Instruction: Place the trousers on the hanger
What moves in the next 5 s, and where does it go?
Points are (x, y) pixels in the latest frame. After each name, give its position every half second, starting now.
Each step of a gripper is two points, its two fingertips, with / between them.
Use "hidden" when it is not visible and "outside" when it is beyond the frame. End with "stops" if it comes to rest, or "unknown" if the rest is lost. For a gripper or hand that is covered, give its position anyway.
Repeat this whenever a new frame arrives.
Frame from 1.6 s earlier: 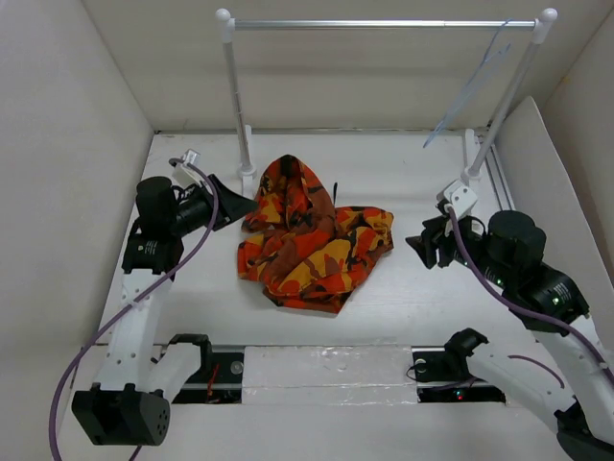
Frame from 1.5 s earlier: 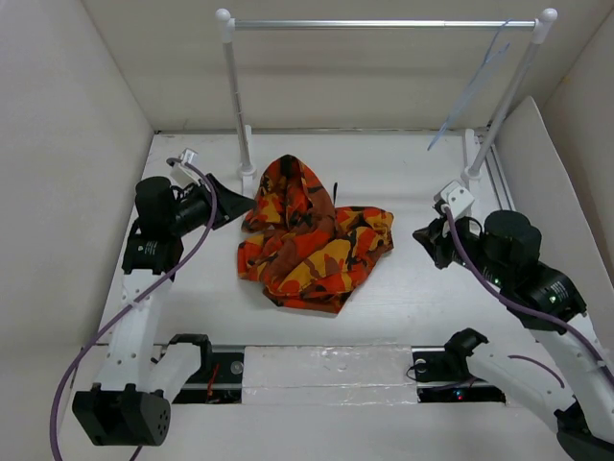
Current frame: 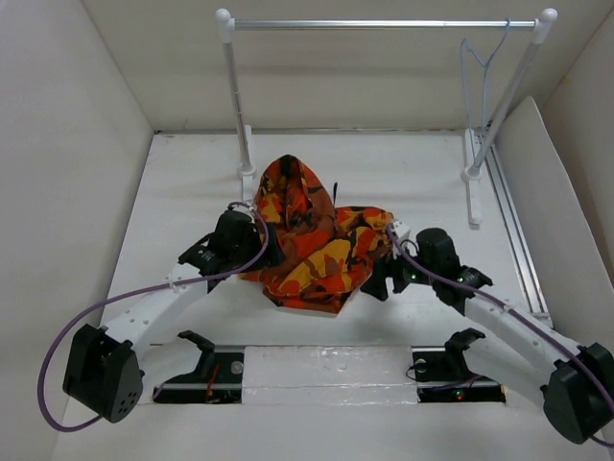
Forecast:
orange camouflage trousers: (312, 240) (308, 228) (307, 219) (319, 233) (336, 246) (325, 216) (296, 150) (306, 241) (306, 242) (307, 242) (318, 242)
robot's left gripper: (258, 262)/(284, 258) (272, 267)/(274, 266) (240, 131)/(243, 129) (235, 197)/(265, 185) (240, 273)/(265, 255) (262, 242)/(263, 240) (160, 100)/(163, 97) (143, 204)/(178, 174) (260, 194)/(293, 189) (210, 236)/(235, 217) (160, 275)/(175, 246)
robot's right gripper: (360, 287)/(376, 273) (347, 283)/(355, 277) (387, 131)/(387, 131) (431, 230)/(431, 230) (450, 224)/(450, 224) (434, 209)/(434, 209) (440, 133)/(440, 133) (408, 290)/(426, 275) (416, 237)/(436, 234) (410, 235)/(410, 235) (452, 213)/(452, 213)

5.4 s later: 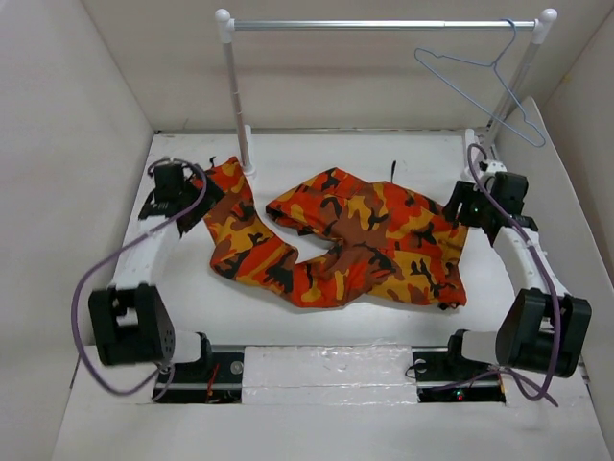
orange camouflage trousers: (340, 241) (340, 241) (321, 246) (309, 251) (307, 251) (307, 251) (307, 251) (311, 246) stops
robot's left gripper: (198, 219)/(223, 195) (205, 212)/(211, 208) (167, 241)/(168, 240) (184, 206)/(198, 188) (275, 222)/(287, 204) (284, 209)/(292, 194) (284, 204)/(285, 202) (394, 163)/(396, 163) (343, 230)/(375, 230) (325, 214)/(349, 206) (315, 201)/(317, 200)
robot's right gripper: (443, 210)/(463, 213) (412, 220)/(431, 216) (406, 210)/(424, 203) (406, 223)/(406, 223) (395, 235)/(413, 226) (448, 235)/(475, 242) (454, 240)/(454, 240) (455, 232)/(455, 232) (472, 230)/(472, 230) (461, 232)/(461, 232) (466, 236)/(466, 236)

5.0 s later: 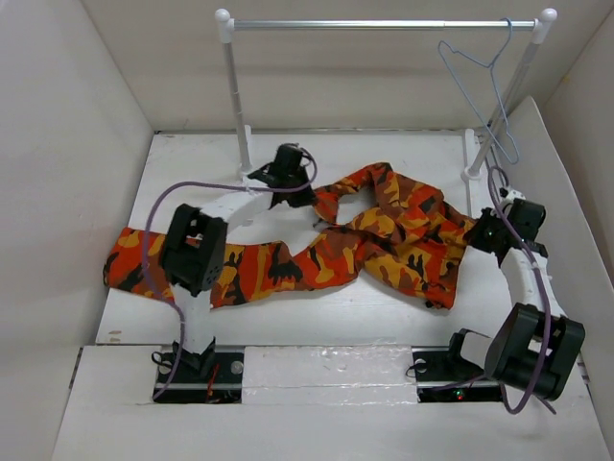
orange camouflage trousers: (315, 246) (316, 234) (314, 235) (313, 235) (313, 235) (314, 233) (324, 228) (324, 228) (324, 228) (326, 229) (331, 233)
robot's left gripper: (314, 201)/(317, 200) (140, 188)/(159, 159) (163, 221)/(181, 194) (308, 240)/(327, 239) (333, 279)/(361, 287) (354, 282)/(356, 283) (342, 263)/(366, 270) (261, 251)/(288, 246) (244, 264)/(261, 252) (213, 265)/(214, 263) (211, 253)/(214, 249)
robot's right gripper: (466, 236)/(466, 236) (489, 215)/(492, 216) (492, 203)/(492, 203) (471, 252)/(496, 265) (469, 232)/(490, 244) (482, 216)/(482, 216) (492, 189)/(510, 198) (485, 260)/(502, 272) (488, 265)/(498, 276) (523, 258)/(523, 258) (494, 259)/(510, 268)

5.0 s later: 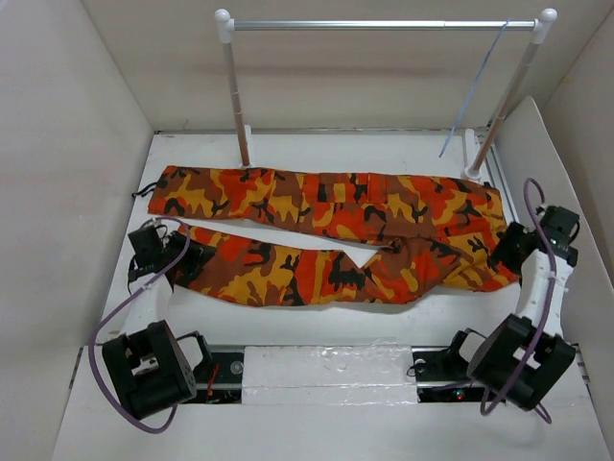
orange camouflage trousers: (331, 233) (331, 233) (331, 233) (331, 233) (334, 221) (336, 220) (337, 225) (338, 223) (338, 220) (336, 227) (334, 231)
robot's left gripper: (211, 253)/(214, 249) (178, 230)/(193, 215) (190, 227)/(203, 220) (193, 224)/(197, 223) (185, 172)/(187, 171) (146, 190)/(148, 187) (166, 243)/(167, 240) (147, 181)/(149, 178) (123, 183)/(125, 180) (131, 192)/(133, 189) (153, 203)/(155, 201)
robot's right gripper: (494, 259)/(509, 268) (406, 250)/(406, 250) (378, 265)/(381, 261) (381, 261)/(384, 258) (402, 242)/(406, 239) (408, 251)/(413, 248) (393, 265)/(396, 262) (320, 252)/(330, 237) (335, 236)/(335, 236) (313, 199)/(324, 188) (440, 220)/(440, 220)

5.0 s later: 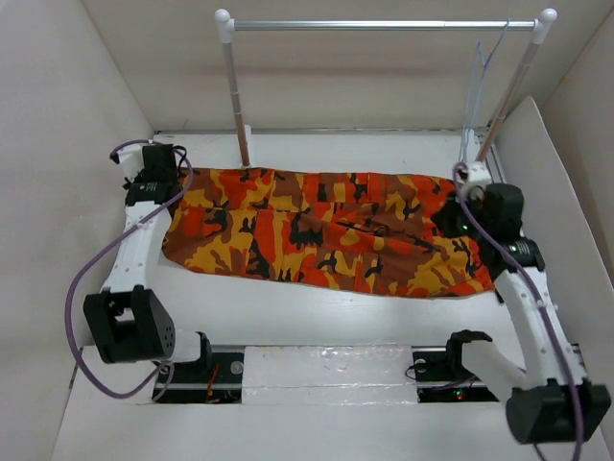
orange camouflage trousers: (334, 231) (334, 231) (334, 230) (334, 229) (333, 229) (331, 230) (329, 231) (330, 229) (331, 215) (328, 196) (328, 195)
robot's left gripper: (151, 202)/(153, 200) (153, 213)/(172, 190) (184, 220)/(199, 199) (181, 232)/(197, 210) (153, 256)/(165, 234) (164, 270)/(165, 268) (138, 287)/(149, 261) (152, 279)/(153, 276) (130, 210)/(131, 207) (155, 156)/(158, 152) (156, 181)/(169, 162)
robot's right gripper: (431, 216)/(431, 216) (486, 254)/(506, 264) (481, 274)/(494, 290) (497, 270)/(497, 270) (509, 247)/(509, 247) (501, 244)/(501, 244) (494, 247)/(494, 247) (501, 253)/(501, 253) (504, 223)/(504, 223) (500, 178)/(501, 179) (499, 165)/(509, 171)

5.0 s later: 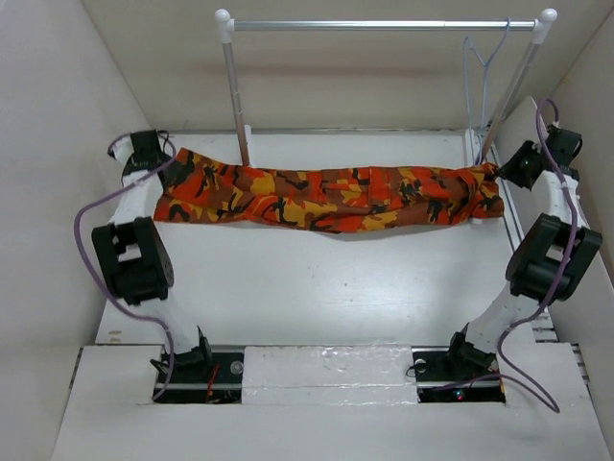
orange camouflage trousers: (328, 195) (328, 195) (328, 195) (328, 195) (328, 195) (328, 196) (329, 197) (329, 197) (329, 198) (330, 223) (331, 249)
robot's left gripper: (158, 191)/(172, 172) (170, 204)/(177, 190) (163, 194)/(168, 185) (164, 197)/(168, 190) (166, 194)/(167, 192) (153, 184)/(154, 182) (156, 226)/(164, 216) (156, 237)/(170, 219) (163, 219)/(165, 217) (157, 225)/(158, 223) (130, 264)/(132, 262)
robot's right gripper: (500, 170)/(505, 173) (464, 195)/(469, 197) (428, 203)/(433, 203) (424, 200)/(428, 200) (419, 197)/(424, 197) (418, 198)/(423, 197) (416, 198)/(423, 198) (429, 216)/(444, 220) (453, 221)/(466, 232) (468, 223)/(468, 223) (483, 259)/(483, 259)

